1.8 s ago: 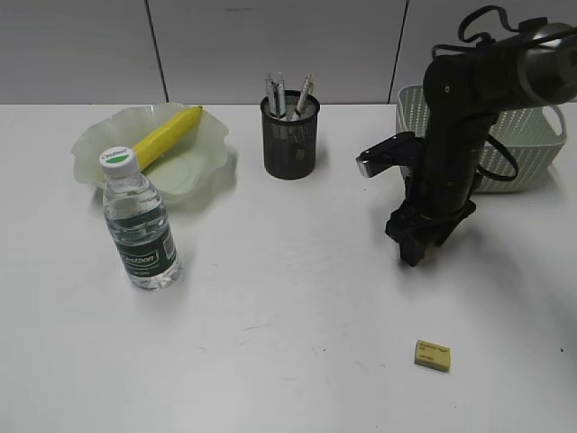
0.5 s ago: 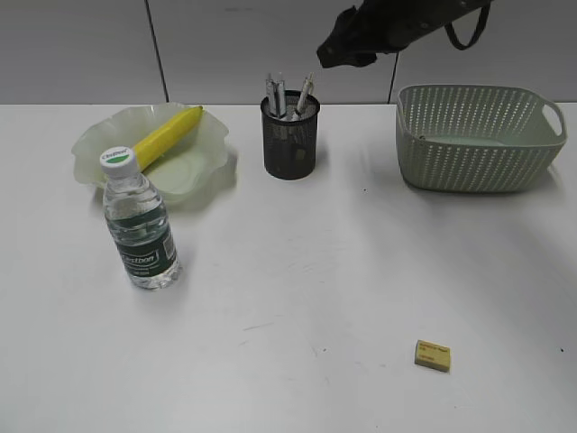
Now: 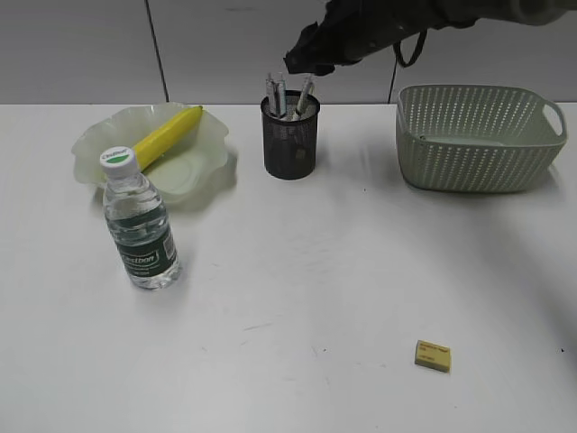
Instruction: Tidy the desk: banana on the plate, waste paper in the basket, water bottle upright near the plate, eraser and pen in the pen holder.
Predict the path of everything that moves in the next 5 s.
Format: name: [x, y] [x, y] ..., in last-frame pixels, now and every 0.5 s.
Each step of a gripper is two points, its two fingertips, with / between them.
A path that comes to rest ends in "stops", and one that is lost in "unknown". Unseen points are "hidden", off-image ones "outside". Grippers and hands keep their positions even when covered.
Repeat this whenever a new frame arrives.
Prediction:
robot's right gripper: [292, 67]/[309, 59] [279, 102]/[295, 94] [282, 93]/[298, 85] [281, 93]/[299, 85] [277, 95]/[302, 83] [277, 62]/[303, 50] [340, 89]/[370, 79] [408, 89]/[446, 77] [544, 187]/outside outside outside

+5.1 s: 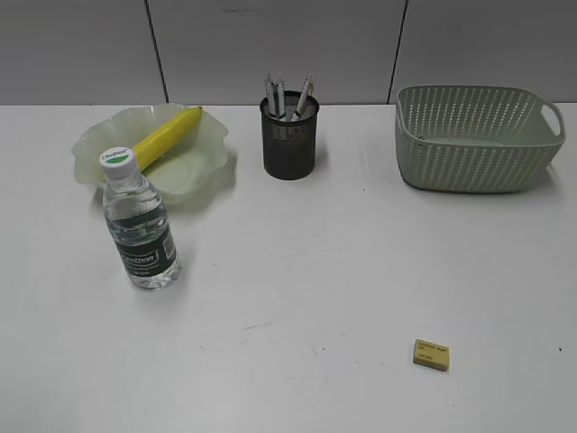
yellow eraser with printed sleeve: [432, 355] [432, 355] [432, 355] [432, 355] hidden hidden hidden hidden hidden [420, 356] hidden
robot's left gripper: outside [35, 177]/[62, 190] [258, 157]/[282, 174] [379, 194]/[406, 223] [430, 287]/[446, 336] [447, 314]/[463, 365] [441, 330]/[456, 379] [440, 334]/[454, 383] [449, 345]/[456, 367] [440, 351]/[443, 363] [450, 320]/[459, 357]

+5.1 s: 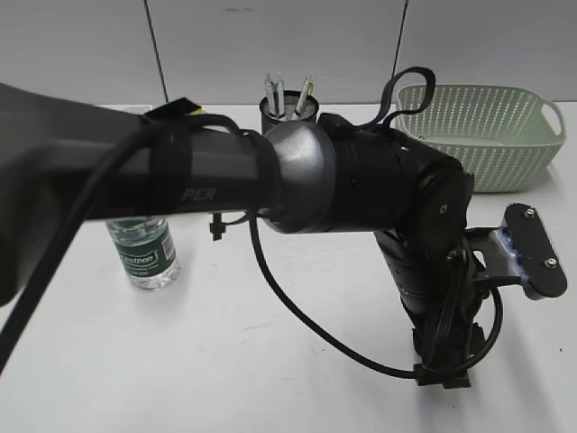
yellow eraser with printed sleeve: hidden hidden hidden hidden hidden hidden [419, 169] [337, 62] [299, 60] [302, 88] hidden
robot's left gripper: [448, 320]/[458, 360] [437, 315]/[446, 362] [443, 317]/[451, 359] [434, 323]/[441, 362] [432, 325]/[439, 356] [434, 319]/[438, 336] [419, 150]/[427, 166] [314, 40]/[324, 50] [288, 63]/[298, 71] [291, 90]/[301, 98] [283, 84]/[298, 96]

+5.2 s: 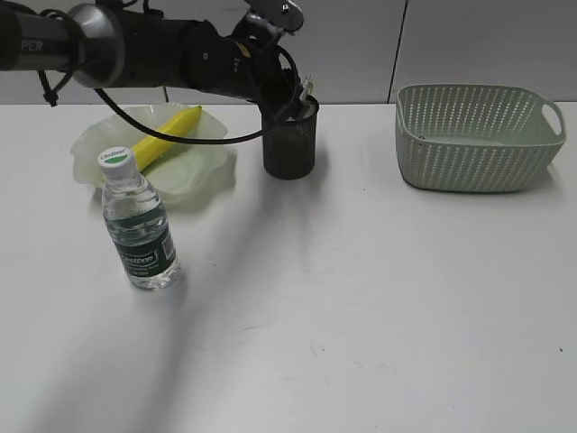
robot's left gripper: [282, 79]/[299, 92] [272, 36]/[291, 50] outside outside outside stops

